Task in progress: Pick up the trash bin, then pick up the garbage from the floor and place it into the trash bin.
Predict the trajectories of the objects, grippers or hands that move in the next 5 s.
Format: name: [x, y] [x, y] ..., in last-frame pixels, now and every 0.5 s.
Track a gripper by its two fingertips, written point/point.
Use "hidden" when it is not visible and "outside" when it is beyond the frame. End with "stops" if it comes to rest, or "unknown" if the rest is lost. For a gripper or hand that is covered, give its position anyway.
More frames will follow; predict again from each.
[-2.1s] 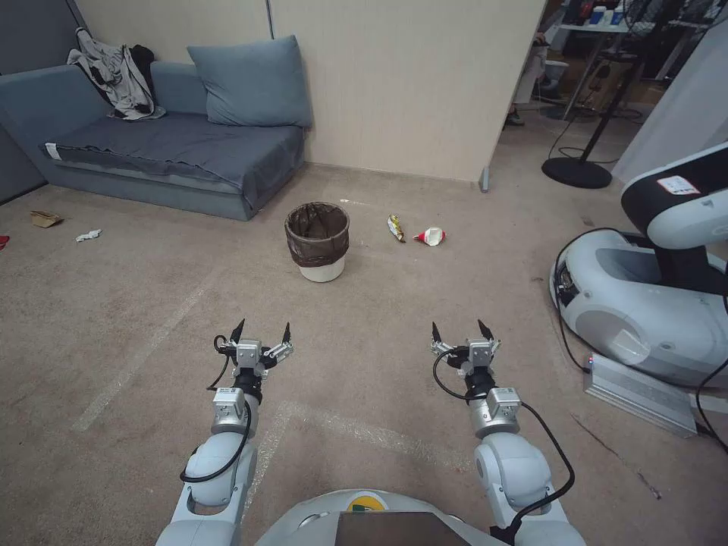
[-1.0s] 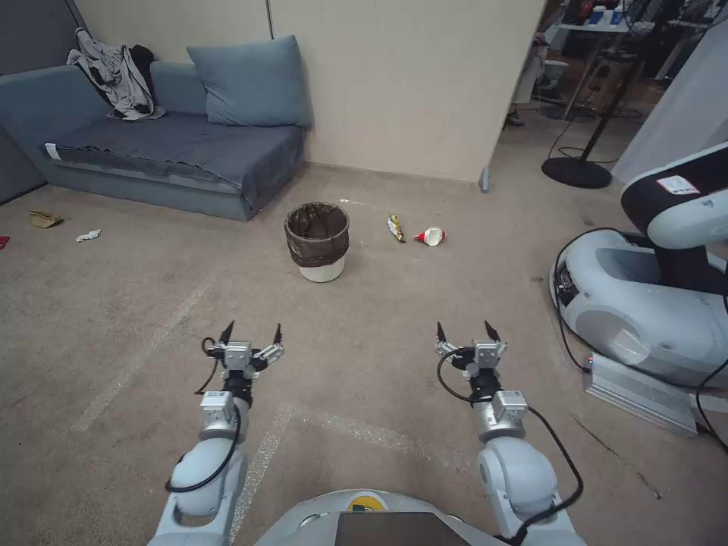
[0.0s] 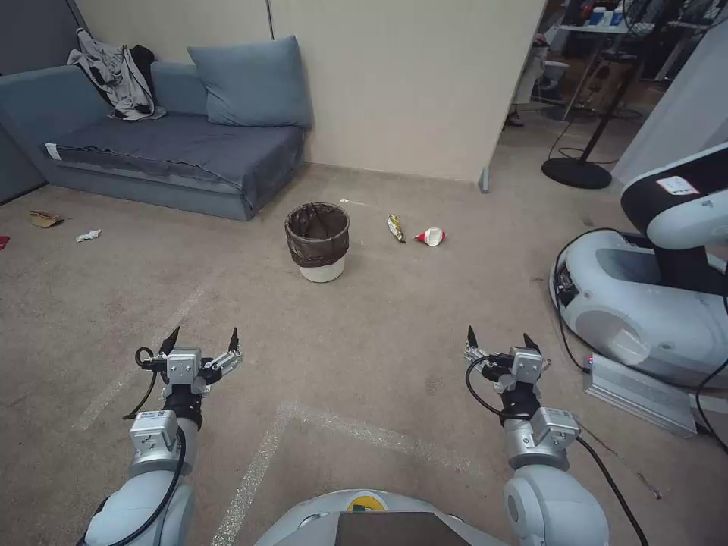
white trash bin with dark liner: [317, 241] [317, 241] [316, 246] [316, 252] [314, 262] [312, 275] [310, 291] [307, 308] [303, 328] [299, 350] [298, 358]
red and white paper container: [430, 237] [430, 237] [432, 241] [434, 247] [437, 255] [440, 266] [444, 279] [449, 293] [453, 308] [457, 325] [459, 330]
gold foil snack wrapper: [396, 229] [396, 229] [397, 232] [397, 238] [399, 245] [401, 255] [403, 267] [405, 279] [407, 293] [409, 308] [411, 313]

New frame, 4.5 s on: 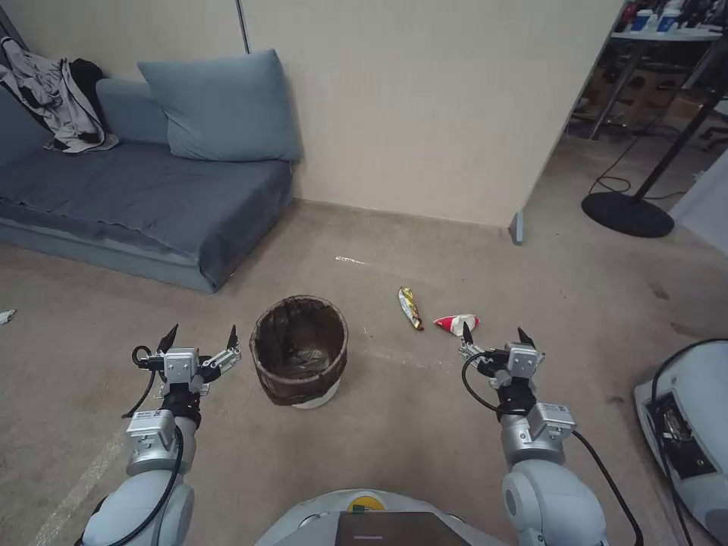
white trash bin with dark liner: [299, 350] [298, 358] [298, 366] [297, 374] [297, 374] [297, 374] [296, 375] [293, 378] [290, 381] [284, 363] [279, 345]
red and white paper container: [457, 325] [459, 330] [461, 335] stops
gold foil snack wrapper: [409, 308] [411, 313] [412, 318] stops
robot's left gripper: [178, 326]/[236, 324] [179, 327]/[237, 325] [191, 321]/[244, 319] [223, 331]/[268, 330] [226, 344]/[269, 343] [233, 354]/[274, 353] [236, 358]/[276, 357] [237, 361]/[273, 359] [250, 356]/[265, 356] [253, 353]/[257, 353] [236, 327]/[239, 327]

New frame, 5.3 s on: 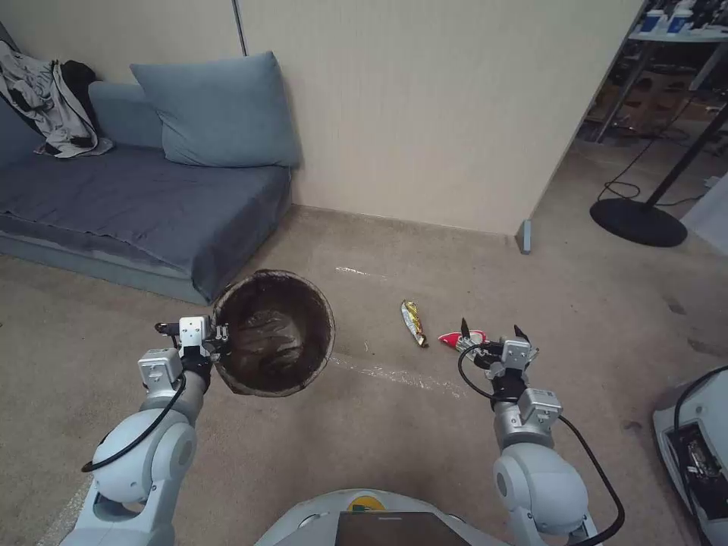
red and white paper container: [463, 340] [463, 340] [461, 339] [453, 336] [433, 330] [414, 324] [414, 326] [414, 332] [415, 341] [418, 352] [421, 367]
gold foil snack wrapper: [413, 323] [413, 323] [411, 323] [403, 321] [383, 319] [365, 317] [365, 318] [364, 324] [365, 333] [366, 344] [367, 358]
robot's right gripper: [513, 328]/[464, 321] [525, 331]/[473, 323] [528, 331]/[476, 323] [527, 331]/[475, 323] [527, 331]/[475, 323] [524, 331]/[473, 323] stops

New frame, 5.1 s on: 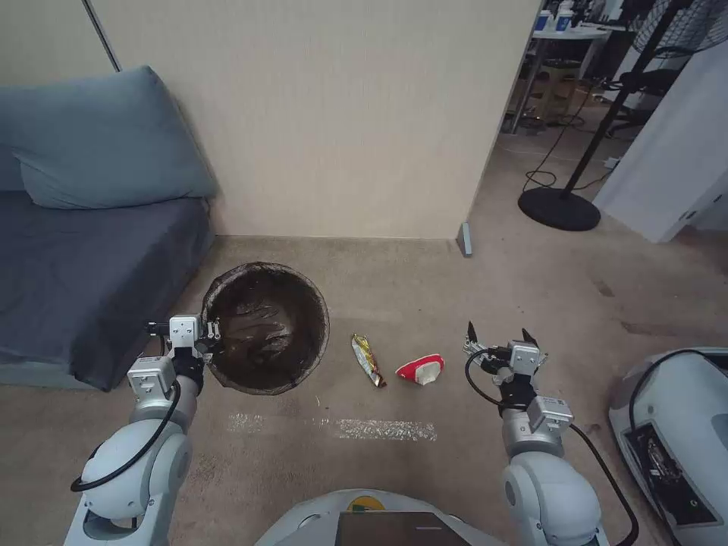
red and white paper container: [422, 370] [424, 383] [427, 395] [429, 402] [429, 402] [429, 402] stops
gold foil snack wrapper: [367, 361] [367, 373] [368, 384] [369, 390] stops
robot's right gripper: [521, 332]/[470, 324] [521, 332]/[471, 324] [521, 332]/[471, 324] [510, 350]/[464, 340] [494, 371]/[454, 359] [489, 385]/[451, 375] [471, 404]/[436, 392] [457, 418]/[423, 403] [453, 420]/[420, 403] [455, 420]/[422, 403] [443, 413]/[429, 406]

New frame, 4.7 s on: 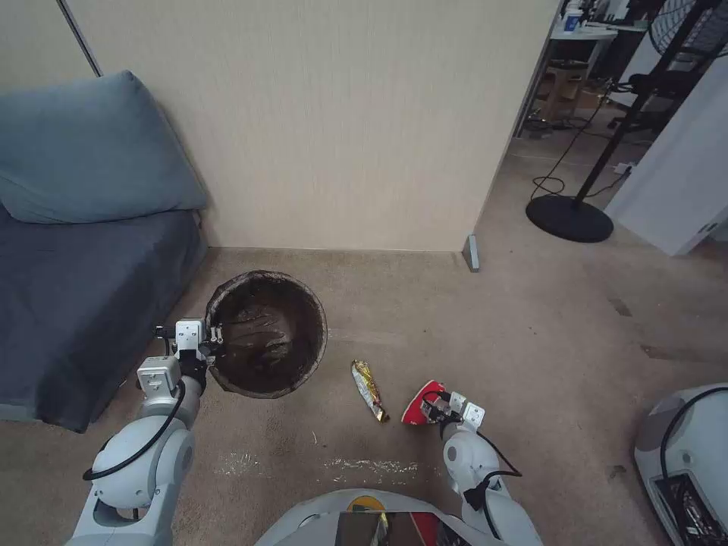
red and white paper container: [427, 405] [432, 410] [439, 407] [452, 371] [440, 308] [379, 308] [317, 308] [277, 311] [269, 318] [269, 329] [283, 347]
robot's left gripper: [218, 310]/[220, 310] [219, 310]/[221, 310] [220, 310]/[222, 310] [220, 310]/[222, 310] [222, 312]/[224, 312] [229, 315]/[231, 315] stops
robot's right gripper: [449, 416]/[425, 403] [440, 412]/[433, 408] [438, 410]/[438, 409] [453, 367]/[453, 367] [442, 306]/[442, 306] [386, 269]/[385, 270] [308, 287]/[307, 287] [274, 317]/[273, 317] [270, 325]/[258, 338] [279, 311]/[246, 345] [286, 298]/[248, 336]

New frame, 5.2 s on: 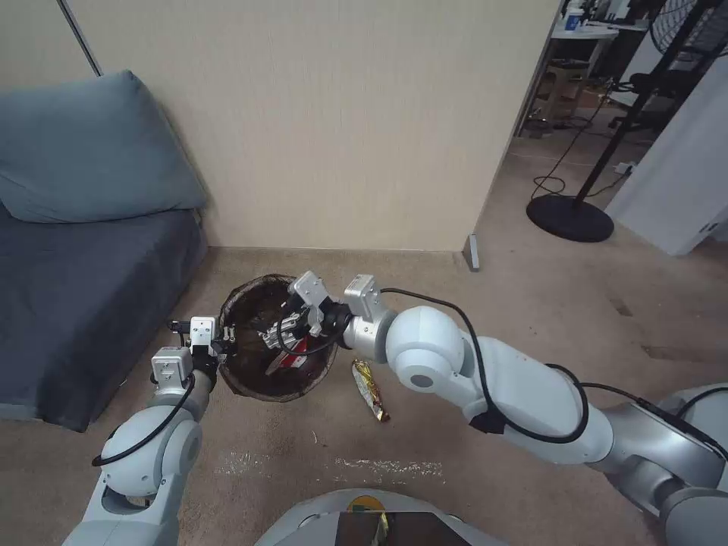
robot's right gripper: [290, 288]/[252, 326] [325, 247]/[284, 278] [395, 240]/[356, 259] [423, 284]/[387, 299] [417, 322]/[384, 338] [407, 348]/[376, 363] [395, 365]/[364, 380] [382, 377]/[351, 390] [375, 383]/[344, 394] stops

